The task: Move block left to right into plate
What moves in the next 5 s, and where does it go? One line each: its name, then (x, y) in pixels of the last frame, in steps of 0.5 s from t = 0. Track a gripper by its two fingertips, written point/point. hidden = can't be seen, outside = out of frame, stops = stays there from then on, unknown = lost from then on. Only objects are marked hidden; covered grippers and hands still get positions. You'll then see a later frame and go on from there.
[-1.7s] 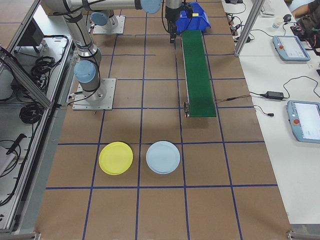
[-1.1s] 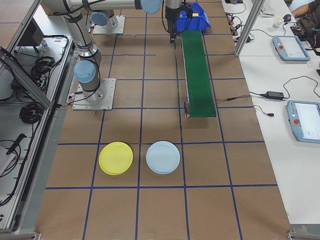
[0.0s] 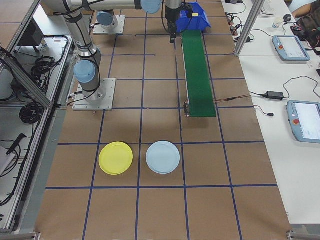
yellow block: (195, 17) (195, 17) (195, 17) (195, 17) (195, 12) (195, 7) (194, 15) (192, 23) (191, 30) (191, 34) (192, 37)
right gripper: outside outside outside (197, 19)/(196, 14) (197, 13)/(195, 9) (197, 7)/(194, 4) (195, 15)/(193, 13) (194, 23)/(191, 21) (195, 25)/(188, 24) (198, 24)/(186, 23) outside

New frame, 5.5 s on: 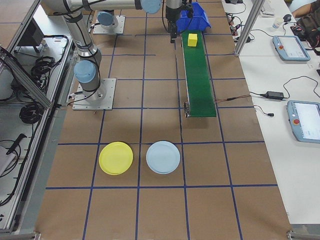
yellow block: (193, 40) (193, 43) (193, 46) (194, 49) (194, 52) (195, 55) (195, 59) (196, 62) (196, 66) (197, 69) (197, 73)
purple block: hidden hidden hidden hidden hidden hidden hidden (190, 14) (190, 26) hidden hidden
left gripper: (173, 43)/(174, 40) (173, 43)/(174, 40) (173, 43)/(174, 40) (173, 43)/(174, 40) (173, 43)/(174, 40) (173, 43)/(174, 40) (173, 43)/(174, 40) (173, 43)/(174, 40) (173, 43)/(174, 40) (181, 58)/(182, 54) (193, 79)/(194, 74)
right gripper: outside outside (190, 15)/(189, 11) (190, 15)/(189, 12) (190, 16)/(189, 12) (191, 16)/(189, 13) (191, 17)/(190, 13) (192, 17)/(190, 13) (192, 27)/(191, 23) outside outside

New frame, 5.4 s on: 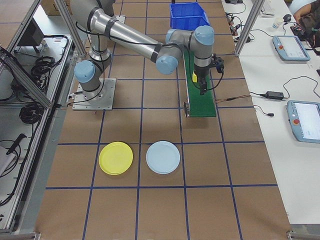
yellow block: (198, 76) (198, 80) (199, 84) (200, 88) (191, 98) (171, 116) (150, 134) (131, 149) (113, 160) stops
purple block: hidden (194, 40) (194, 43) (194, 46) (195, 49) (195, 52) (196, 55) (196, 59) (197, 62) (197, 66) (198, 68)
left gripper: (202, 95)/(203, 89) (209, 96)/(209, 91) (207, 97)/(207, 90) (204, 97)/(204, 90) (194, 104)/(194, 97) (172, 122)/(173, 115) (151, 141)/(152, 133) (130, 156)/(131, 148) (109, 165)/(113, 157) (115, 163)/(119, 155) (130, 153)/(133, 146)

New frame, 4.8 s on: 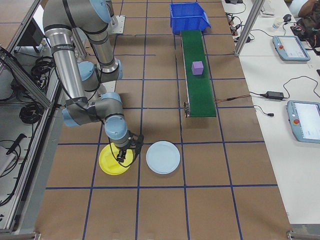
purple block: (198, 68) hidden hidden hidden (199, 85) (200, 87) (201, 91) (191, 106) (175, 126) (162, 144) (161, 149)
left gripper: (120, 161)/(123, 154) (149, 138)/(151, 131) (178, 115)/(179, 108) (200, 96)/(201, 90) (204, 91)/(203, 85) (204, 92)/(204, 86) (201, 97)/(202, 90) (189, 112)/(190, 105) (172, 133)/(173, 125) (158, 151)/(159, 143) (158, 157)/(159, 148)

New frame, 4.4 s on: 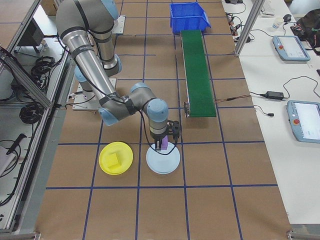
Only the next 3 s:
purple block: (162, 143) (161, 148) (160, 154) (159, 157) stops
left gripper: (158, 151)/(159, 142) (158, 156)/(159, 147) (157, 161)/(159, 152) (161, 140)/(162, 132) (167, 94)/(168, 88) (172, 59)/(173, 55) (171, 46)/(171, 43)

